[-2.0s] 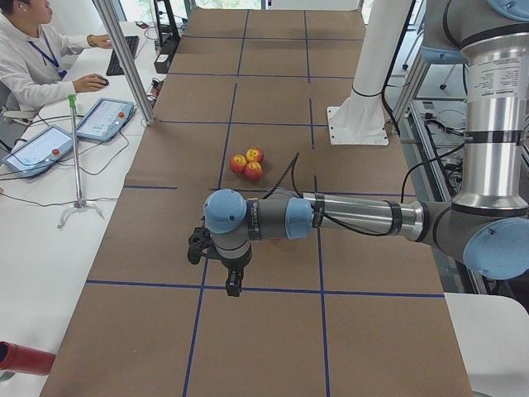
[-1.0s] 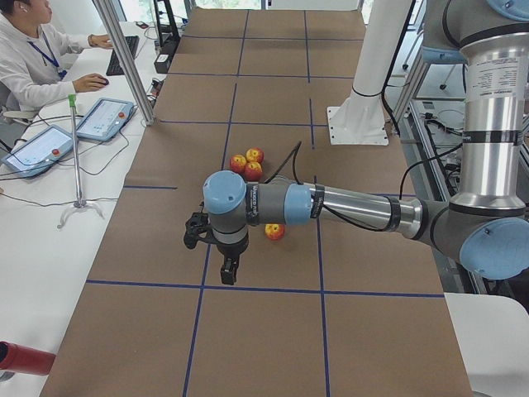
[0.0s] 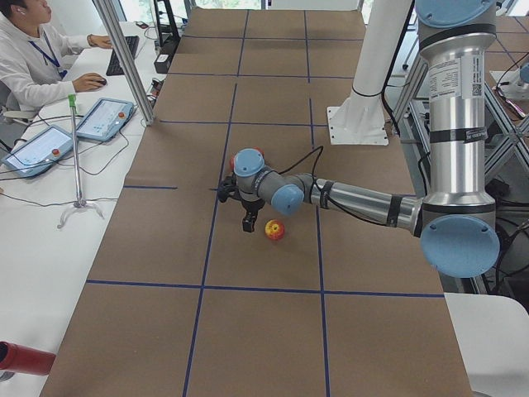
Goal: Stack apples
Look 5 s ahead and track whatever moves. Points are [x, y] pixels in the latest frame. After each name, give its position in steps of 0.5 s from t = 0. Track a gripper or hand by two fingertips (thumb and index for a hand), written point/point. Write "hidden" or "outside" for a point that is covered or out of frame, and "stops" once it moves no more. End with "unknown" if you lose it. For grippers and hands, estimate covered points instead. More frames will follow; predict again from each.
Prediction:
red-yellow apple: [274, 230] [274, 230] [274, 230] [274, 230] [274, 230] [274, 222] [267, 198] [259, 168] [253, 152] stops
robot's left gripper: [251, 230]/[259, 209] [262, 232]/[267, 212] [267, 237]/[273, 217] [271, 240]/[277, 220] [272, 242]/[278, 222] [273, 237]/[277, 221] [265, 198]/[269, 183] [252, 169]/[254, 155] [254, 162]/[256, 149] stops

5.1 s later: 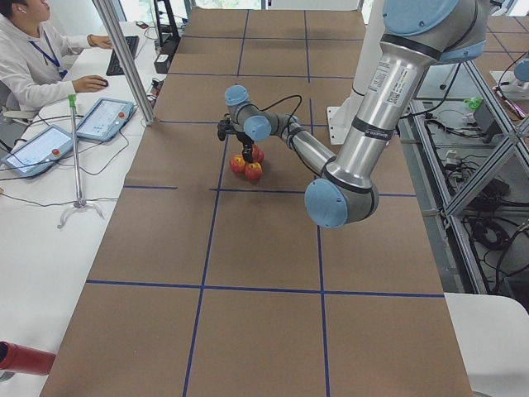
robot's left gripper: [251, 163]/[253, 150] [248, 165]/[250, 152] [248, 165]/[250, 149] [246, 163]/[249, 147] [240, 166]/[245, 148] [227, 211]/[238, 191] [216, 276]/[231, 249] [228, 288]/[238, 258] [233, 288]/[239, 257] [234, 293]/[240, 262] [237, 299]/[242, 268]

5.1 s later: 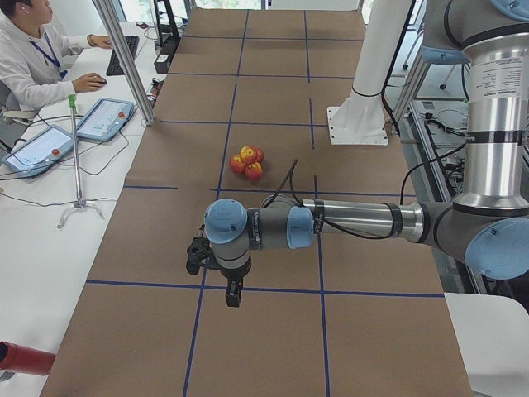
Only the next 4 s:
hand on the right: [110, 46]/[117, 41] [110, 46]/[117, 41] [110, 46]/[117, 41] [93, 39]/[97, 33] [68, 29]/[69, 20] [42, 18]/[41, 8] [36, 16]/[34, 5] stops

